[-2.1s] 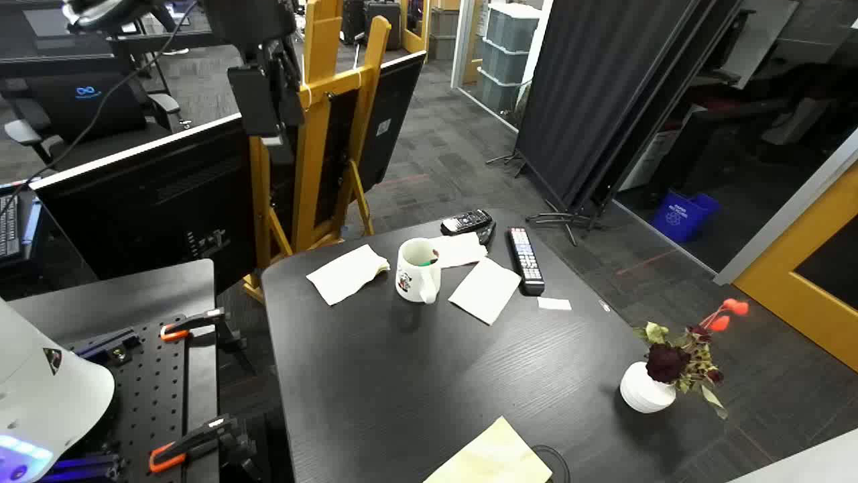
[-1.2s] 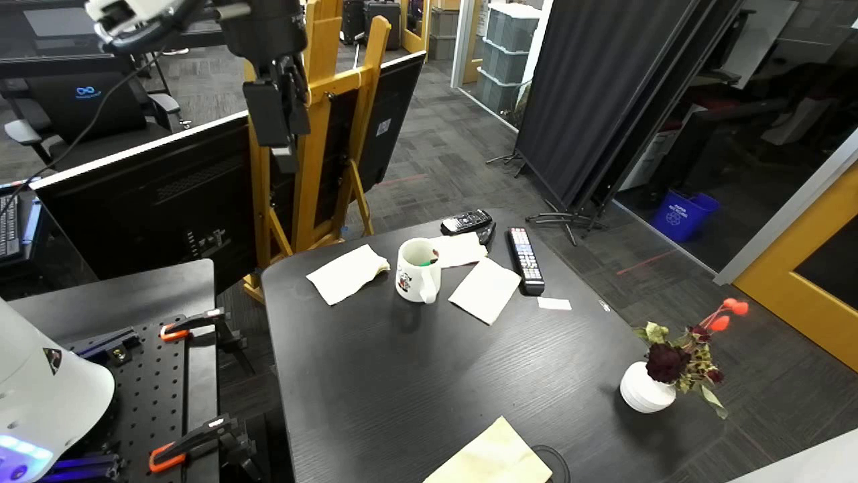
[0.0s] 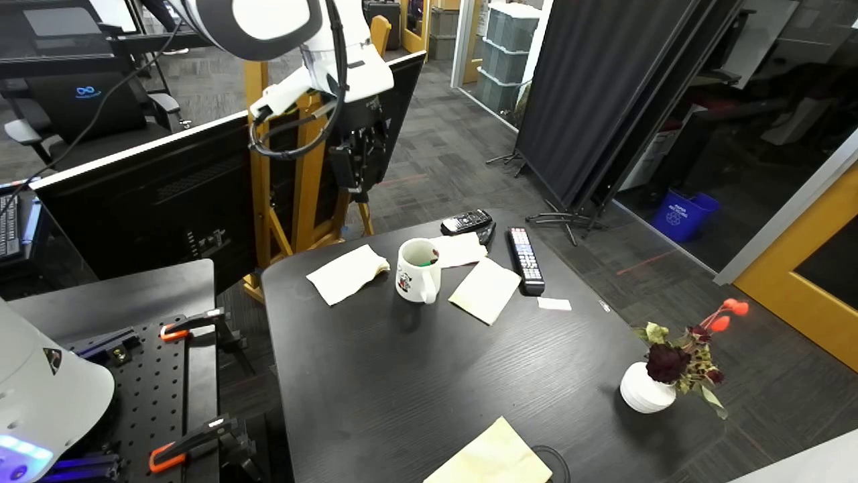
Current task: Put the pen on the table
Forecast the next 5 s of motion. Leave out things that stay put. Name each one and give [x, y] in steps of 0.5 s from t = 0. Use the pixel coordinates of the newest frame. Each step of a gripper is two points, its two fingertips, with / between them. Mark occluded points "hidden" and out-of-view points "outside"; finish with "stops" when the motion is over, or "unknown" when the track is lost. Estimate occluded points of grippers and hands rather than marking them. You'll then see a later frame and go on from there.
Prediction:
gripper: [365, 199]/[382, 168] [383, 209]/[400, 180] [388, 212]/[405, 183] [387, 222]/[406, 194] [388, 238]/[408, 215] [405, 250]/[416, 236] [413, 252]/[423, 238] [416, 249]/[424, 236] [417, 255]/[425, 243] [421, 260]/[428, 248] [425, 266]/[432, 255]

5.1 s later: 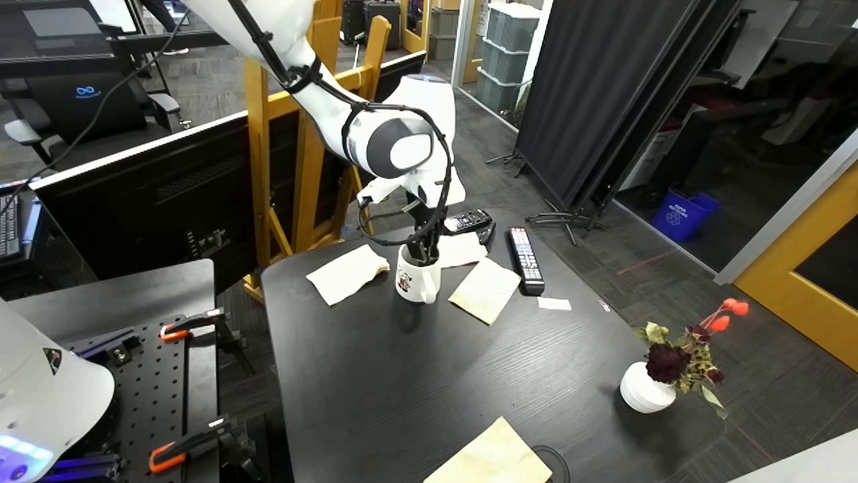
green pen: [424, 266] [424, 265] [423, 263] [422, 251] [422, 239] [412, 227] [383, 233] [350, 251] hidden hidden hidden
gripper: [425, 267]/[433, 255] [430, 264]/[432, 261] [432, 258]/[434, 255] [432, 244]/[434, 241] [432, 230]/[435, 227] [422, 215]/[425, 212] [393, 223]/[397, 219] [353, 247]/[358, 244] [348, 273]/[353, 269] [351, 295]/[356, 291] [349, 318]/[354, 314]

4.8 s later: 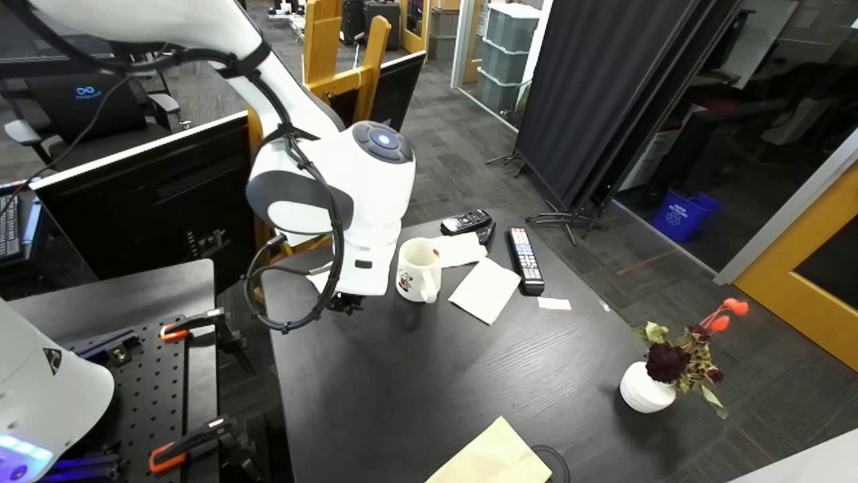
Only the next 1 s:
gripper: [350, 310]/[355, 307] [346, 326]/[355, 320] [334, 334]/[363, 313]

